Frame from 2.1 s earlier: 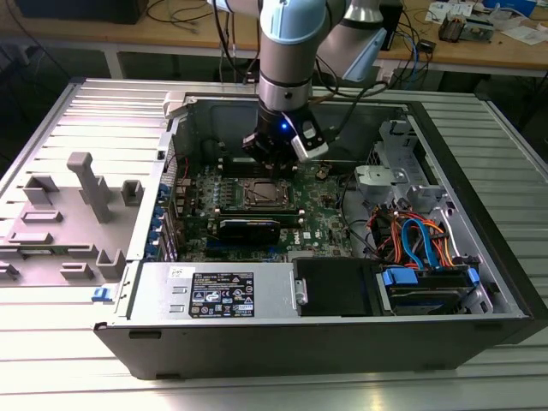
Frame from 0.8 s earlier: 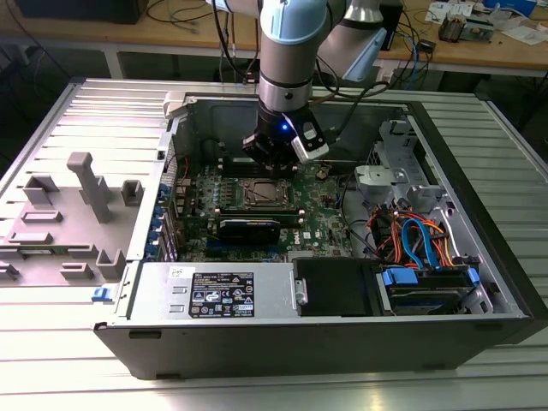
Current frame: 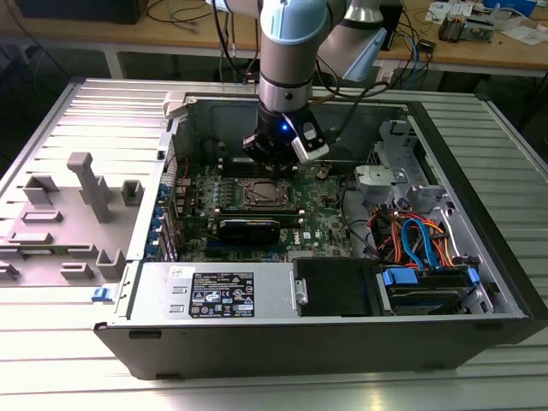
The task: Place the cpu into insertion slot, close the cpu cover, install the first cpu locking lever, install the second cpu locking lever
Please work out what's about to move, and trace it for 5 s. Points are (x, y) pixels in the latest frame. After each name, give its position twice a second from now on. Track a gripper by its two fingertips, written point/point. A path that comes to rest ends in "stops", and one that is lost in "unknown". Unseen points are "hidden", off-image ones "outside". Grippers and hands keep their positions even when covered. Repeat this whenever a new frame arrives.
gripper: (275, 177)/(275, 177) (275, 178)/(275, 178) (275, 175)/(275, 175) (276, 177)/(275, 177) (276, 181)/(276, 181) (276, 185)/(276, 185) (276, 188)/(276, 188) (277, 185)/(276, 185) (277, 188)/(277, 188) (277, 191)/(277, 191) (265, 195)/(265, 195)

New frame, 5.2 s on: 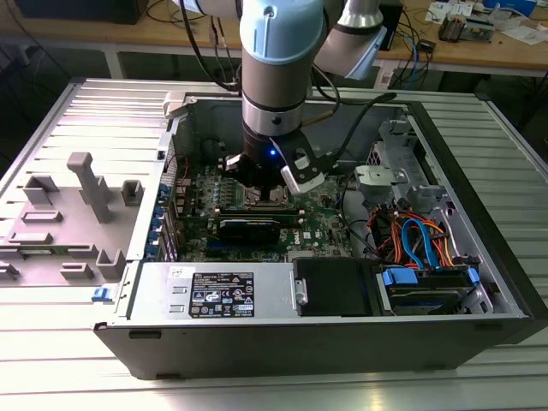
gripper: (265, 196)/(265, 196) (265, 195)/(265, 195) (265, 195)/(265, 195) (265, 195)/(265, 195) (264, 197)/(263, 197) (263, 197)/(263, 197) (261, 198)/(261, 198) (258, 197)/(258, 197) (253, 199)/(253, 199) stops

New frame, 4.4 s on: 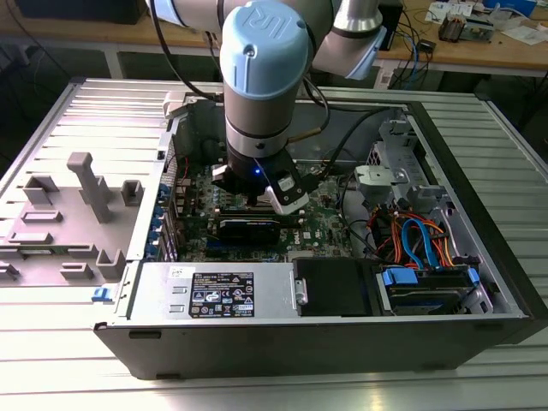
gripper: (253, 199)/(252, 199) (253, 200)/(252, 200) (252, 200)/(252, 200) (252, 202)/(252, 202) (247, 203)/(246, 203) stops

